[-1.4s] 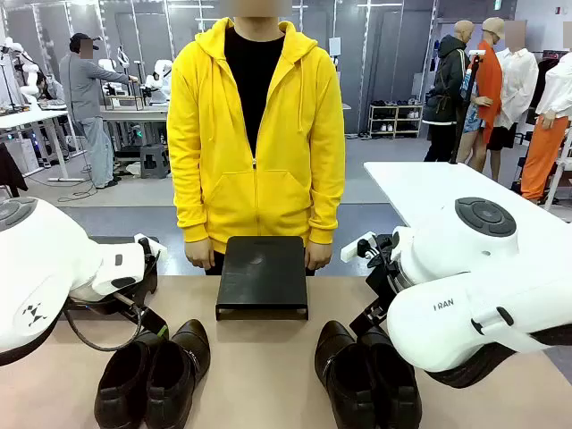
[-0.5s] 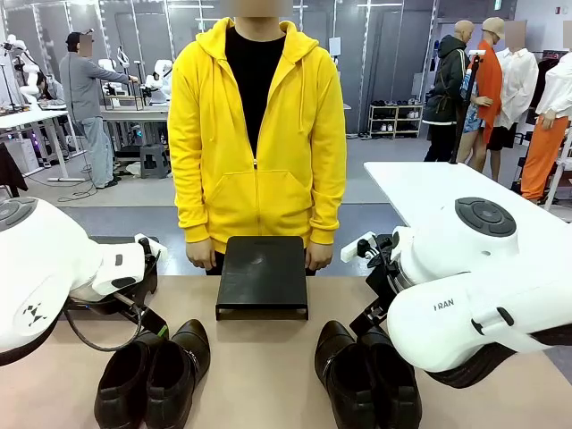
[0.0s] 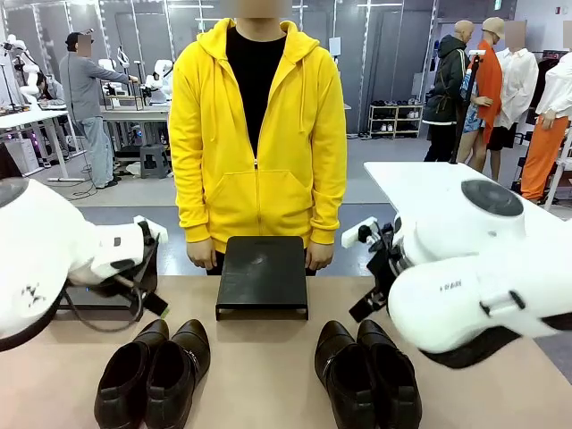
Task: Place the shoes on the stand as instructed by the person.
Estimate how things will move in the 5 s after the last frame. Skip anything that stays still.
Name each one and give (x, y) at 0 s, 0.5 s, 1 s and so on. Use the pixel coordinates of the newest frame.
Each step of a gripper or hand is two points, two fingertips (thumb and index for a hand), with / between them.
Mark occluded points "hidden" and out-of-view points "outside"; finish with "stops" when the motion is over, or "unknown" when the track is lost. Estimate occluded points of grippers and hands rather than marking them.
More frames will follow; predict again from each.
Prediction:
hand on the left: (214, 265)/(208, 269) (215, 264)/(209, 269) (215, 264)/(209, 268) (215, 264)/(210, 268) (216, 264)/(211, 268) (216, 261)/(210, 265) (180, 132)/(175, 132) (160, 144)/(144, 152) (157, 220)/(129, 238) (152, 218)/(124, 235) (148, 216)/(120, 232)
hand on the right: (307, 265)/(313, 270) (308, 265)/(313, 270) (309, 265)/(314, 269) (309, 265)/(315, 269) (309, 265)/(315, 269) (311, 265)/(317, 270) (319, 268)/(324, 273) (314, 268)/(319, 272) (305, 266)/(310, 270) stops
robot's left gripper: (165, 313)/(136, 294) (148, 264)/(121, 255) (35, 213)/(39, 231) outside outside outside stops
robot's right gripper: (386, 294)/(355, 316) (401, 248)/(369, 263) (470, 233)/(464, 221) outside outside outside stops

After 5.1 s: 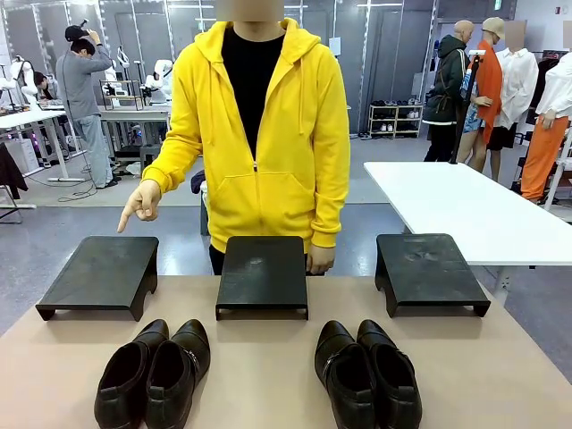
pair of black leather shoes: (152, 375) (152, 375) (152, 375) (152, 375) (152, 375) (152, 375) (152, 375) (152, 375) (153, 375) (151, 369) (127, 335)
hand on the left: (147, 215)/(119, 231) (150, 212)/(122, 227) (152, 208)/(125, 223) (153, 207)/(125, 220) (152, 207)/(125, 219) (152, 207)/(125, 221) stops
hand on the right: (307, 269)/(313, 273) (314, 270)/(320, 274) (321, 271)/(327, 275) stops
robot's left gripper: outside outside (58, 245)/(31, 266) (116, 299)/(70, 298) (139, 333)/(89, 331) (154, 348)/(105, 347) (165, 365)/(117, 364) (154, 387)/(148, 387) (152, 388)/(147, 388) (149, 381)/(146, 381) (124, 342)/(120, 342)

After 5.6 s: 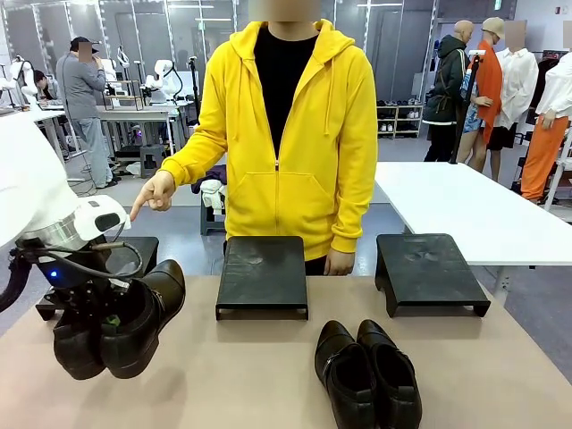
pair of black leather shoes: (118, 320) (107, 309) (96, 296) (90, 276) (83, 256) (92, 251) (95, 254) (97, 259) stops
hand on the left: (158, 206)/(130, 221) (159, 204)/(132, 219) (160, 202)/(133, 216) (161, 195)/(133, 208) (162, 189)/(133, 201) (160, 186)/(131, 200) (159, 188)/(130, 202) (159, 191)/(130, 204) (159, 192)/(131, 206) (162, 194)/(147, 204) (177, 210)/(171, 216)
robot's left gripper: (114, 325)/(110, 325) (113, 330)/(109, 330) (85, 304)/(82, 304) (76, 275)/(72, 275) (75, 265)/(72, 265) (84, 261)/(82, 260) (88, 264)/(85, 264) (89, 268)/(86, 268) (98, 264)/(73, 262) (100, 258)/(68, 256) (102, 255)/(65, 253)

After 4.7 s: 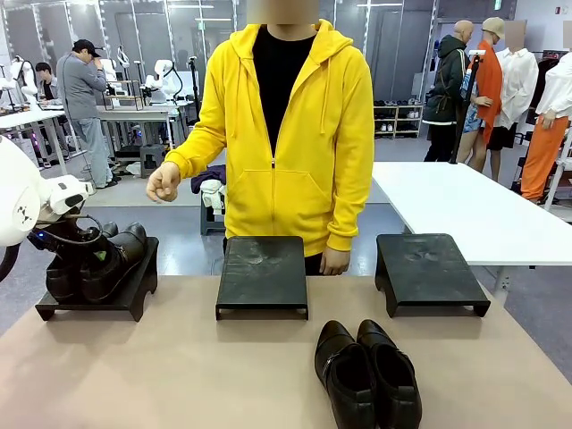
hand on the left: (164, 196)/(158, 202) (186, 220)/(180, 225) (207, 244)/(202, 249) (223, 264)/(220, 267) (223, 264)/(219, 268) (223, 265)/(219, 269) (223, 265)/(219, 270) (221, 265)/(217, 269) (226, 251)/(223, 259) (232, 233)/(231, 247) (238, 215)/(240, 235)
hand on the right: (321, 271)/(326, 275) (322, 269)/(328, 273) (324, 267)/(329, 271) (325, 265)/(331, 270) (324, 265)/(330, 270) (324, 265)/(329, 270) (324, 265)/(329, 270) (321, 265)/(327, 270) (316, 265)/(322, 269) (311, 263)/(316, 268) (305, 262)/(310, 267)
robot's left gripper: (101, 256)/(65, 254) (102, 256)/(66, 254) (102, 256)/(66, 254) (98, 239)/(61, 237) (36, 197)/(3, 206) outside outside outside stops

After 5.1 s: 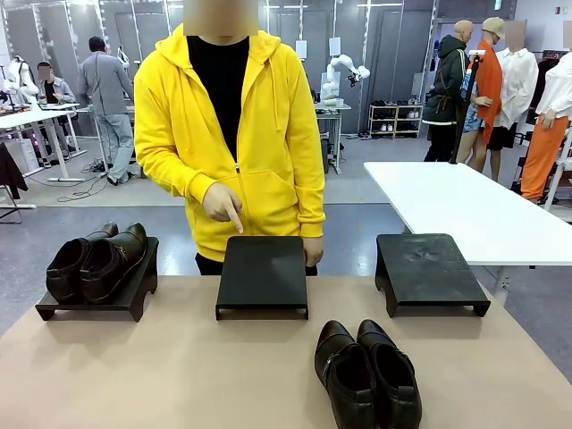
hand on the right: (304, 262)/(309, 266) (304, 264)/(310, 268) (313, 262)/(319, 267) (323, 262)/(329, 266) (328, 262)/(334, 266) (330, 263)/(335, 267) (319, 263)/(325, 267) (307, 261)/(312, 265) stops
robot's right gripper: outside outside (567, 280)/(552, 254) (450, 293)/(413, 281) (415, 322)/(370, 321) (406, 345)/(358, 349) (397, 366)/(350, 370) (389, 384)/(346, 384) (371, 396)/(359, 396) (373, 393)/(367, 394) (373, 394)/(369, 394)

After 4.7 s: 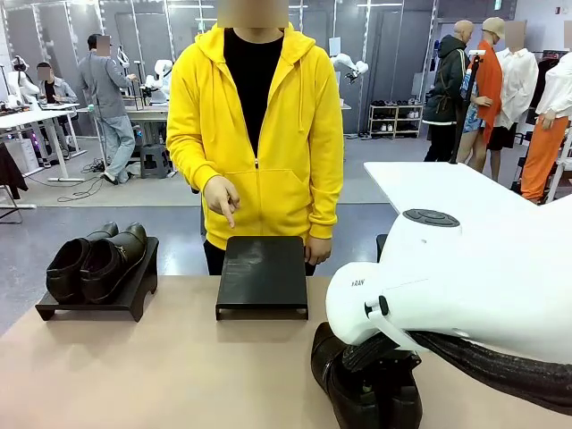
pair of black leather shoes: (368, 378) (374, 375) (380, 371) (367, 348) (327, 294) (291, 250) (278, 247) (265, 243) (260, 245) (261, 251) (262, 256)
hand on the left: (236, 207)/(233, 228) (236, 207)/(233, 228) (237, 207)/(233, 228) (237, 207)/(233, 228) (236, 207)/(233, 227) (235, 206)/(232, 226) (233, 202)/(229, 222) (230, 197)/(227, 219) stops
robot's right gripper: (373, 394)/(368, 394) (373, 394)/(369, 394) (374, 394)/(369, 394) (390, 354)/(386, 354) (348, 291)/(343, 292) (289, 257)/(285, 257) (265, 257)/(261, 257) (260, 253)/(257, 253) (260, 255)/(257, 255) (262, 262)/(258, 262) (264, 266)/(258, 265)

